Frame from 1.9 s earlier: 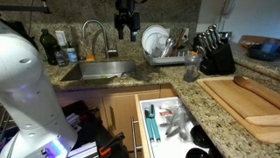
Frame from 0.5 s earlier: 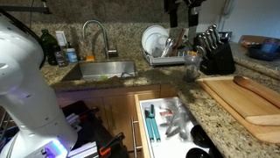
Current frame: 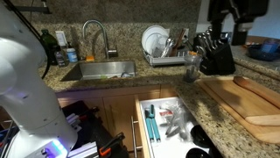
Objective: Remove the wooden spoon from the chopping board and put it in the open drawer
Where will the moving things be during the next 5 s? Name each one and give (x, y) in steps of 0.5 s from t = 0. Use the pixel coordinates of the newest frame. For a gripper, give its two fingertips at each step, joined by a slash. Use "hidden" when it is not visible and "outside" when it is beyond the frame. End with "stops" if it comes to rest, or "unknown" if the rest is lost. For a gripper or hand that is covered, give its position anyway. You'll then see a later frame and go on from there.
black robot gripper: (215, 40)/(238, 45) (239, 49)/(259, 57) outside outside outside outside outside outside outside (271, 115)/(278, 106) (272, 115)/(278, 107)

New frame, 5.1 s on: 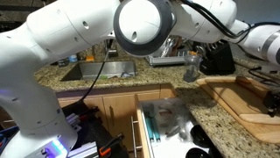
wooden spoon: (258, 90) (263, 91) (267, 91) (273, 92) (274, 91) (263, 75) (265, 71) (252, 69) (241, 68) (225, 68) (208, 73)
black robot gripper: (272, 115)/(278, 108) outside outside outside outside (275, 61)/(278, 63) outside (252, 54)/(266, 55) (247, 56)/(262, 56) (229, 55)/(242, 54) (210, 57)/(224, 56)

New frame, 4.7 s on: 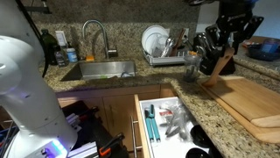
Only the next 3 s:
wooden spoon: (218, 68) (202, 75) (186, 82) (177, 99) (182, 103) (177, 112) (173, 120)
white drawer with wooden front: (171, 130) (171, 130) (171, 130) (171, 130) (173, 129) (176, 129) (179, 129)
black robot gripper: (221, 54)/(234, 54) (205, 58)/(218, 58) (189, 62)/(202, 62) (181, 72)/(192, 74) (186, 79)/(199, 79) (187, 78)/(206, 80) (187, 77)/(214, 81)

